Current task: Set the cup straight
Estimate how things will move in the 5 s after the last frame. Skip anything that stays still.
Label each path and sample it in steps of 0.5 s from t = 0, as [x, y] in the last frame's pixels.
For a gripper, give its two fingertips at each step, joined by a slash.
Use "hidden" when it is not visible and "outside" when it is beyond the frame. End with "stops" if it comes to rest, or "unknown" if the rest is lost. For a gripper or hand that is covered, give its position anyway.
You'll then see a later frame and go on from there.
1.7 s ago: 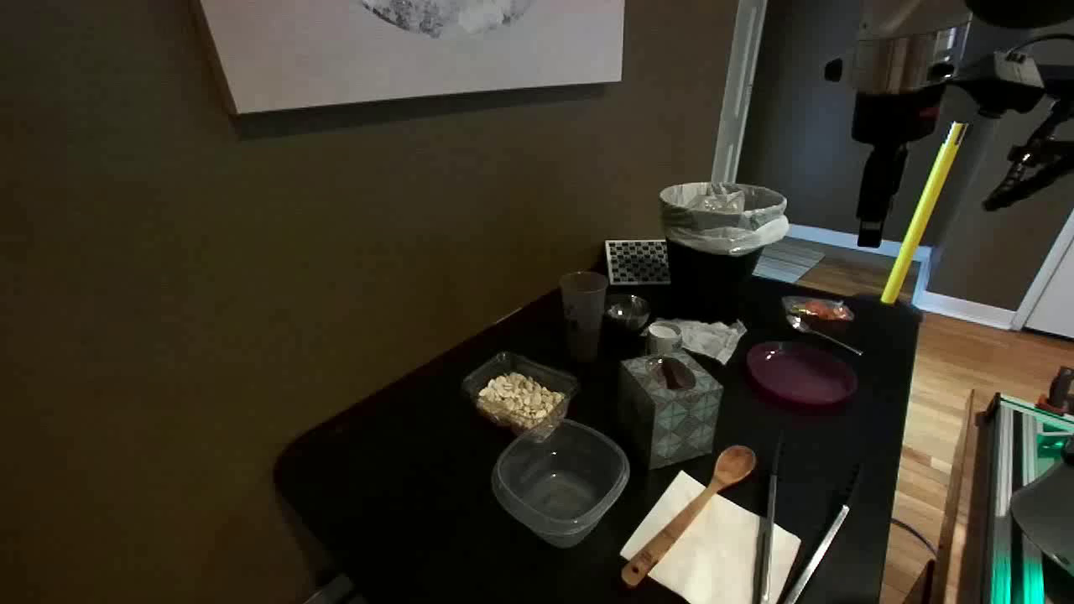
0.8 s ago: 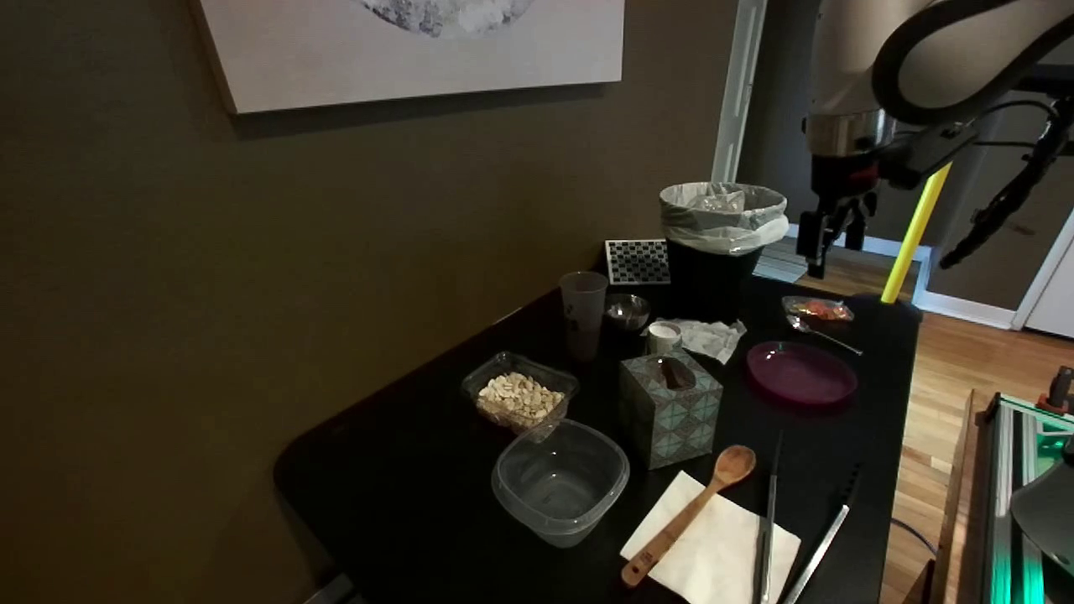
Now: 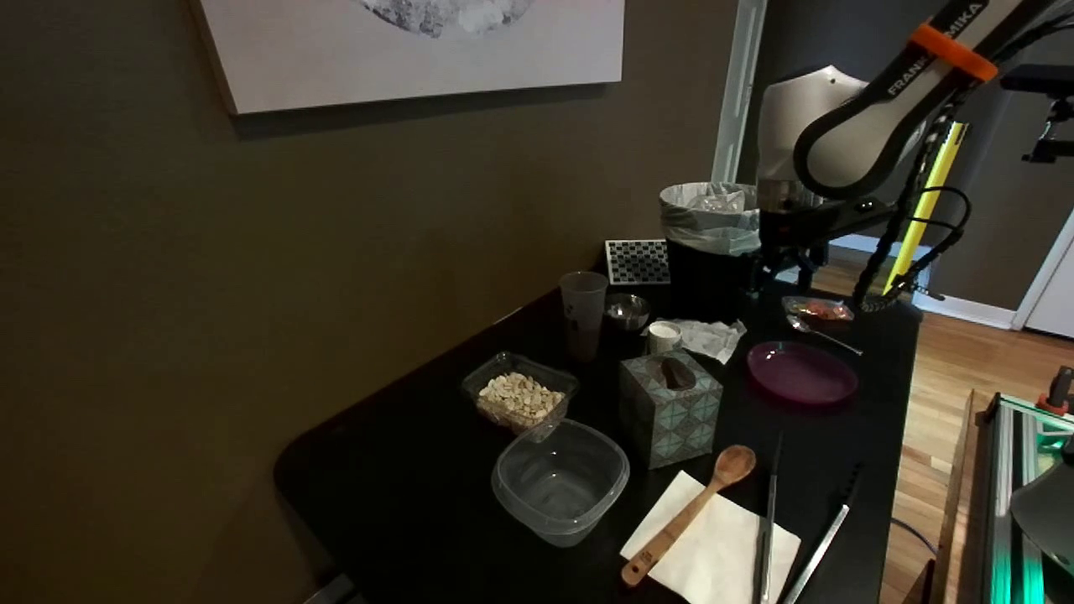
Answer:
gripper: [801, 291]/[758, 308] [770, 289]/[722, 288] [734, 311]/[688, 303] [704, 324]/[661, 314] [695, 334]/[650, 325] [690, 337]/[647, 328] [677, 338]/[649, 331] [678, 336]/[651, 330] [676, 331]/[650, 326] stops

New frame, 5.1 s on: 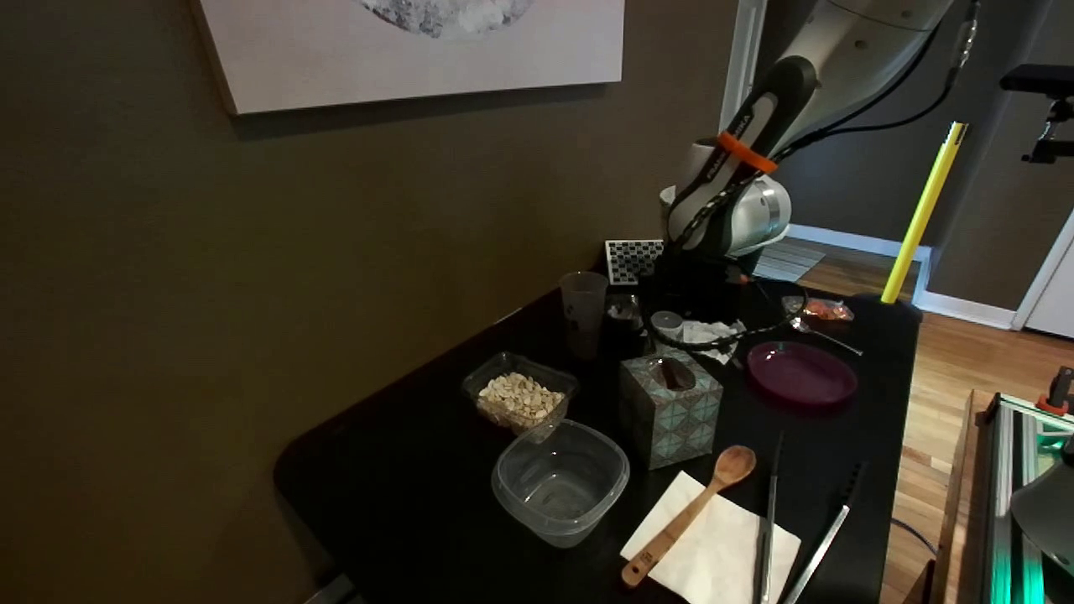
small patterned paper cup: [665, 334] [660, 328] [656, 331] [653, 336] [649, 341] [658, 343] [677, 350] [670, 349] [676, 350] stops
gripper: [677, 322]/[651, 318] [676, 308]/[651, 304] [671, 312]/[646, 309] [671, 321]/[646, 319] [681, 326]/[641, 323] [697, 319]/[654, 315] [713, 307]/[669, 299] [739, 314]/[693, 305] [743, 323]/[696, 313] [730, 337]/[685, 328] [720, 356]/[684, 351]

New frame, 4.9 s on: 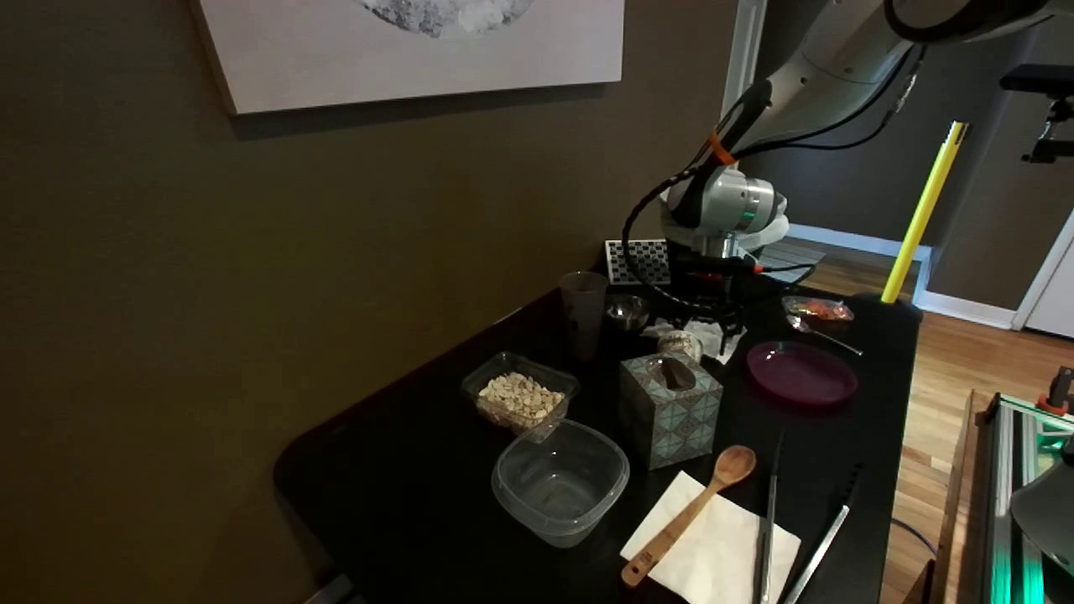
small patterned paper cup: [680, 349] [676, 344] [673, 340] [669, 335] [664, 331] [665, 325] [670, 327] stops
gripper: [723, 354]/[683, 348] [700, 351]/[686, 349] [690, 340]/[688, 339] [689, 328]/[687, 328] [680, 315]/[678, 315] [682, 313]/[680, 313] [690, 313]/[672, 312] [716, 293]/[675, 290] [734, 282]/[691, 281] [726, 270]/[683, 270] [720, 262]/[676, 261]

